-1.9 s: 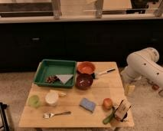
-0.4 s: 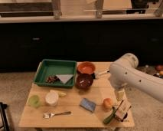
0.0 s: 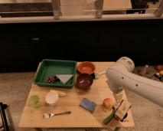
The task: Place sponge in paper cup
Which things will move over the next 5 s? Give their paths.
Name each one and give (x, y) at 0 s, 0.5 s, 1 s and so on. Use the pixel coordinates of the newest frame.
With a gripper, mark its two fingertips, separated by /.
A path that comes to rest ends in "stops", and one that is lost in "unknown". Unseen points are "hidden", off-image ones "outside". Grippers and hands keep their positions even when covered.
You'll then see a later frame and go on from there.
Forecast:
robot's right gripper: (118, 103)/(108, 85) (115, 105)/(103, 87) (110, 106)/(97, 89) (108, 105)/(94, 90) (104, 105)/(89, 91) (98, 105)/(84, 93) (98, 105)/(84, 93) (95, 111)/(85, 94) (91, 115)/(85, 96) (89, 116)/(88, 96) (88, 115)/(89, 96)

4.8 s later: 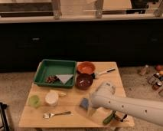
blue sponge: (88, 105) (88, 105) (88, 105) (88, 104) (88, 104) (88, 104) (88, 104) (87, 103) (84, 102) (82, 101) (79, 100)
robot's right gripper: (89, 115)/(89, 96) (87, 114)/(89, 95) (87, 114)/(89, 97) (87, 116)/(89, 98) (88, 112)/(90, 102) (89, 108)/(89, 107) (90, 106)/(90, 105) (91, 105)/(91, 104) (90, 103)/(90, 102) (88, 101)/(88, 99) (85, 99)/(85, 97)

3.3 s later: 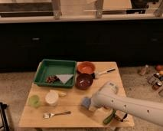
blue sponge: (88, 103) (85, 102) (83, 101) (80, 100) (77, 99) (74, 98) (72, 97) (69, 95) (66, 94) (64, 93) (61, 92)
robot's right gripper: (91, 106)/(91, 104) (90, 104)/(90, 102) (89, 102)/(89, 100) (87, 100)/(87, 98) (83, 98)/(83, 97) (80, 97)/(80, 96) (78, 96)/(78, 95) (74, 95)/(74, 94) (70, 94)/(70, 92) (66, 94)/(66, 92) (64, 94)/(64, 92)

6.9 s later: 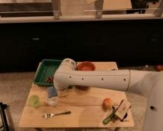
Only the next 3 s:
blue sponge: (53, 91) (50, 93) (50, 94) (52, 95) (50, 95) (49, 96) (48, 97)
robot's right gripper: (57, 93)/(57, 92) (54, 94)/(53, 93) (53, 95)/(52, 94) (55, 95)/(54, 95) (53, 96)/(52, 96) (51, 97)/(49, 97) (50, 98)/(49, 98)

